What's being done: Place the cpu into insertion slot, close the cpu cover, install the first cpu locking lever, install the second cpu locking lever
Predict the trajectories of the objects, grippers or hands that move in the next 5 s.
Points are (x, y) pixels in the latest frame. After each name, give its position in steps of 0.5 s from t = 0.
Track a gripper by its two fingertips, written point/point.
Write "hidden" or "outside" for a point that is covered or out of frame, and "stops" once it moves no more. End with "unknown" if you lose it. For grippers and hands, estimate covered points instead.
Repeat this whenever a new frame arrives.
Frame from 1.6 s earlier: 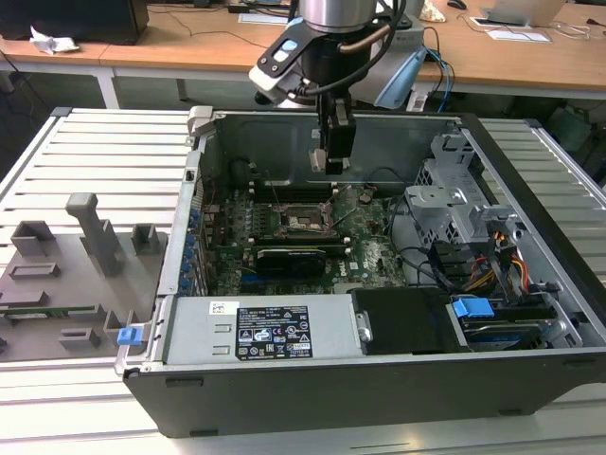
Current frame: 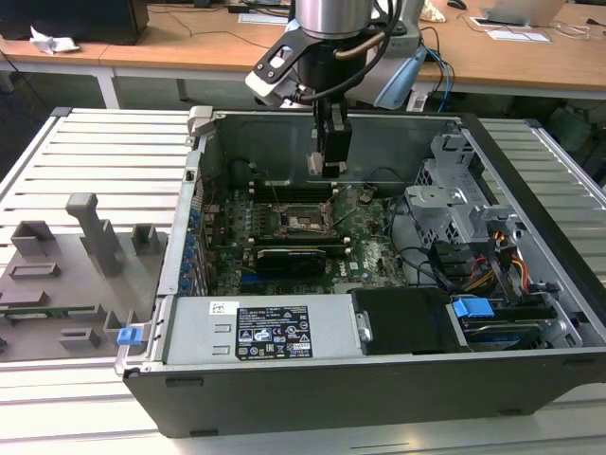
square silver CPU: (327, 164) (326, 166) (326, 167) (325, 169) (325, 171) (324, 173) (323, 175) (323, 177) (322, 180) (321, 184) (320, 189)
gripper: (329, 178)/(325, 157) (329, 179)/(324, 158) (328, 181)/(323, 160) (327, 183)/(323, 162) (327, 185)/(322, 164) (326, 187)/(322, 166) (325, 189)/(321, 169) (325, 192)/(321, 171) (324, 194)/(320, 174) (324, 197)/(320, 176) (321, 205)/(318, 184)

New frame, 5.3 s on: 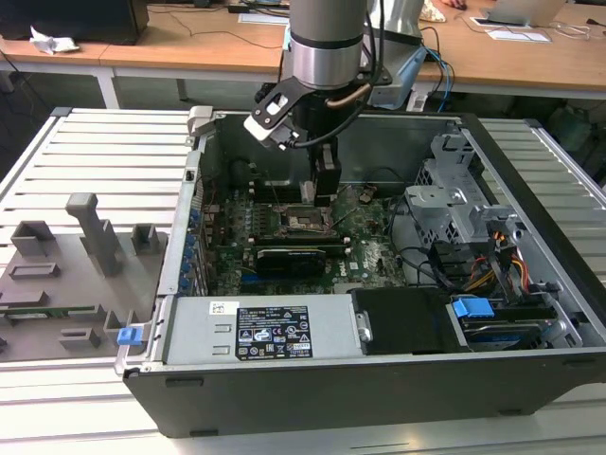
square silver CPU: (319, 191) (318, 194) (317, 197) (316, 200) (315, 202) (314, 204) (313, 206) (312, 208) stops
gripper: (321, 206)/(317, 185) (320, 210)/(316, 189) (320, 213)/(316, 192) (319, 214)/(315, 194) (318, 216)/(314, 196) (316, 219)/(313, 198) (315, 221)/(312, 200) stops

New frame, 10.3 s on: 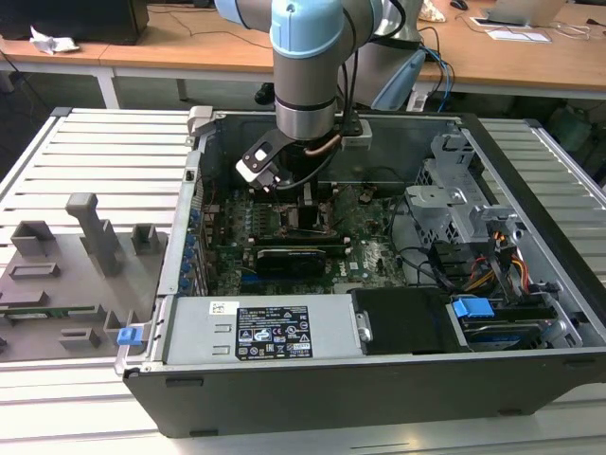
gripper: (305, 231)/(304, 212) (305, 231)/(304, 212) (306, 232)/(304, 212) (306, 233)/(303, 210) (306, 230)/(304, 207) (306, 225)/(304, 208) (305, 218)/(305, 215) (305, 215)/(305, 215) stops

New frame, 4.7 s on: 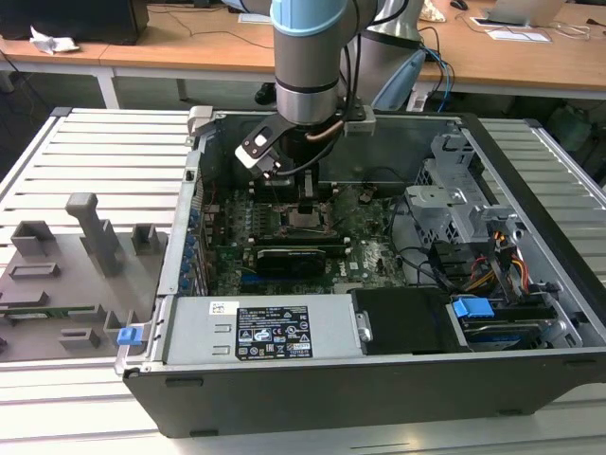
gripper: (305, 213)/(305, 213) (306, 211)/(306, 211) (306, 210)/(306, 209) (306, 207)/(306, 206) (313, 205)/(312, 204) (313, 202)/(313, 201) (314, 195)/(314, 194) (315, 194)/(315, 193) (320, 194)/(320, 193) (328, 194)/(328, 193) (330, 193)/(330, 192)

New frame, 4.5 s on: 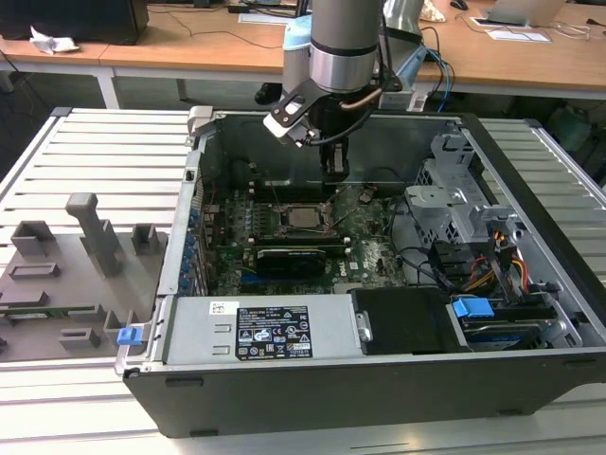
gripper: (328, 194)/(328, 193) (330, 193)/(330, 192) (332, 191)/(332, 191) (344, 191)/(344, 191) (350, 191)/(350, 191) (358, 191)/(358, 191) (362, 192)/(362, 192) (365, 194)/(365, 194) (365, 197)/(365, 197) (363, 199)/(363, 198) (361, 199)/(361, 198)

